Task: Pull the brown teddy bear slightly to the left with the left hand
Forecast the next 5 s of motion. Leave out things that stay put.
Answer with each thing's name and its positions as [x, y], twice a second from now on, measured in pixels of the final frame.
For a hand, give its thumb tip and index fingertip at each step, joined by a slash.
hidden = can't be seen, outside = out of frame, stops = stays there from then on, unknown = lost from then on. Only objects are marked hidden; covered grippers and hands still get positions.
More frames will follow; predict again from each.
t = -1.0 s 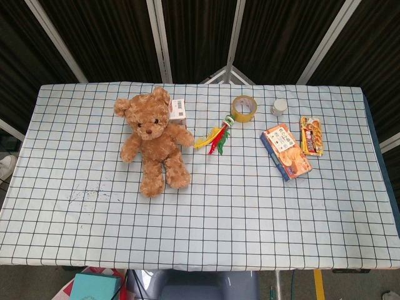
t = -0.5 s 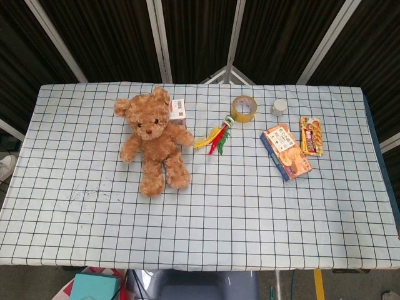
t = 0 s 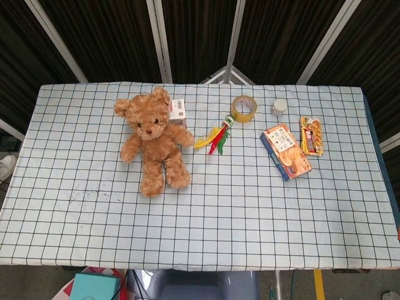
left robot hand: outside outside [49, 182]/[24, 146] [79, 170]/[60, 144] [110, 159]/[98, 142] [125, 154]/[116, 141] [130, 151]/[125, 142] [134, 152]/[128, 141] [133, 148]/[127, 141] [131, 148]/[124, 142] [132, 144]/[125, 137]
right robot hand: outside [398, 222]/[399, 189] [377, 220]/[384, 186] [373, 218]/[383, 185] [379, 217]/[394, 185] [380, 216]/[399, 186] [382, 216]/[399, 185] [383, 215]/[399, 185] stops

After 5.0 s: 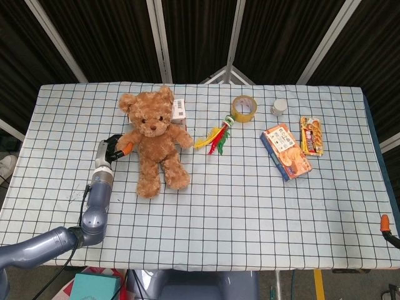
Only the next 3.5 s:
brown teddy bear: [156, 142] [146, 146] [148, 145] [147, 145] [144, 146] [146, 145] stops
left robot hand: [132, 144]/[125, 137] [128, 151]/[122, 145] [130, 148]/[123, 141] [130, 149]/[123, 143] [127, 151]/[120, 144] [131, 154]/[116, 141] [107, 154]/[82, 135] outside

